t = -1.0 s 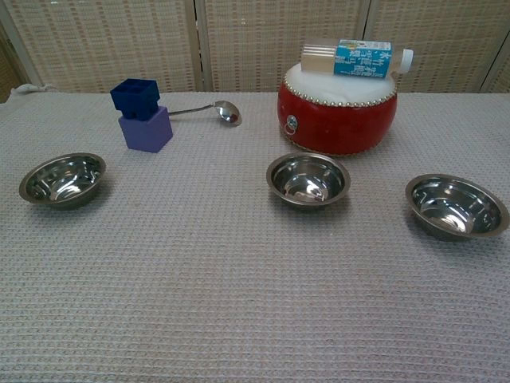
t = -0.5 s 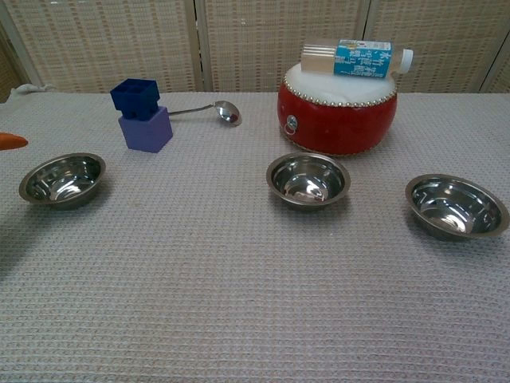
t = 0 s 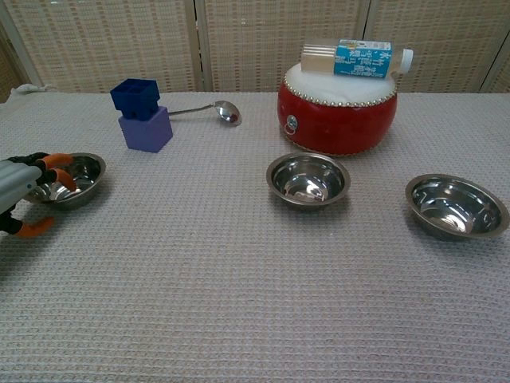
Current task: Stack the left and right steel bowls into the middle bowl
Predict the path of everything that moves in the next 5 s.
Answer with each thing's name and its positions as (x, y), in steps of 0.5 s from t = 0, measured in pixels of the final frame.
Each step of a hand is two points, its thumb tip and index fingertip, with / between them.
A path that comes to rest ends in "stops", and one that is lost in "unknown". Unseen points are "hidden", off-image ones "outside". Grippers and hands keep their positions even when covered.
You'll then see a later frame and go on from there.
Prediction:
steel bowl: (63, 181) (118, 150) (232, 128) (300, 159) (310, 179) stops
steel bowl: (457, 207) (457, 207) (457, 207) (457, 207) (457, 207) (457, 207) (454, 206) (429, 190) (349, 149) (307, 178) (307, 178)
left robot hand: (53, 220)/(75, 189) (99, 168)/(101, 163) (206, 142)/(210, 137) (274, 175)/(282, 162) (275, 190)/(302, 135) (200, 172)/(226, 101) (75, 154)/(95, 83) (44, 145)/(61, 72) (23, 136)/(37, 61) outside outside
right robot hand: outside outside outside outside outside outside (484, 253)/(466, 232) (445, 223)/(445, 214) (366, 179)/(356, 153) (406, 190)/(373, 110) (508, 172)/(488, 88)

